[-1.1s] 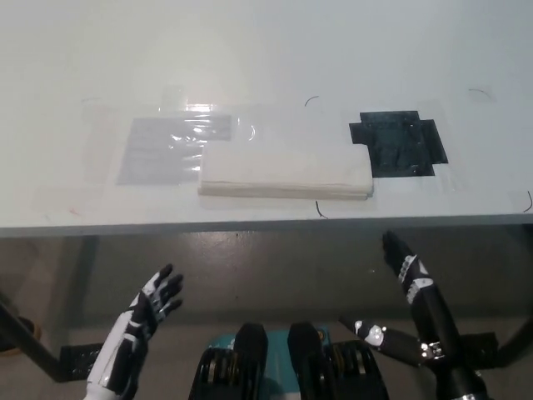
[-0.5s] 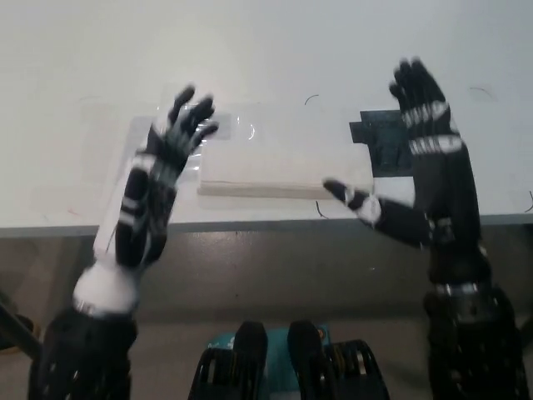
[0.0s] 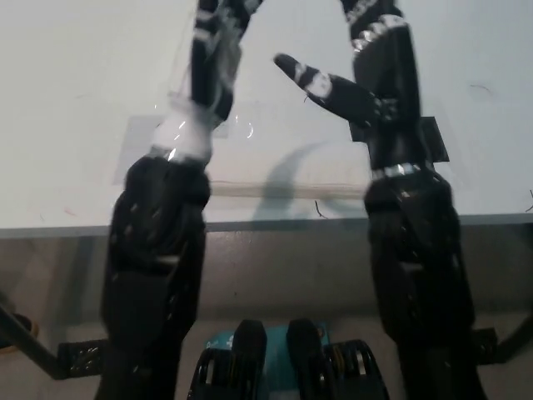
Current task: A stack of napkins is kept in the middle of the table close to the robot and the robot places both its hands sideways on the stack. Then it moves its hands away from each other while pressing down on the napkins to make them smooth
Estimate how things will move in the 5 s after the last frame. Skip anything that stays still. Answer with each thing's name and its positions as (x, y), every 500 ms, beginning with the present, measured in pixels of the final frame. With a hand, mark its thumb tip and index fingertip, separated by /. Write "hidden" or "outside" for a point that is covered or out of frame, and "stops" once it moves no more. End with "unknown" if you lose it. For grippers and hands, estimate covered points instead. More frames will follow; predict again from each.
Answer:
left robot hand: (212, 0)/(247, 0) (247, 4)/(273, 7) (252, 33)/(274, 42) (253, 61)/(269, 72) (255, 76)/(263, 87) (240, 83)/(250, 93) (196, 86)/(212, 95) (130, 101)/(150, 106) (62, 125)/(87, 120) (78, 197)/(102, 177) (98, 289)/(130, 243)
right robot hand: (277, 58)/(354, 0) (263, 61)/(318, 7) (279, 83)/(319, 33) (284, 102)/(315, 64) (280, 120)/(306, 89) (288, 134)/(309, 99) (335, 132)/(356, 93) (366, 132)/(390, 92) (408, 136)/(440, 82) (425, 181)/(486, 132) (391, 273)/(458, 188)

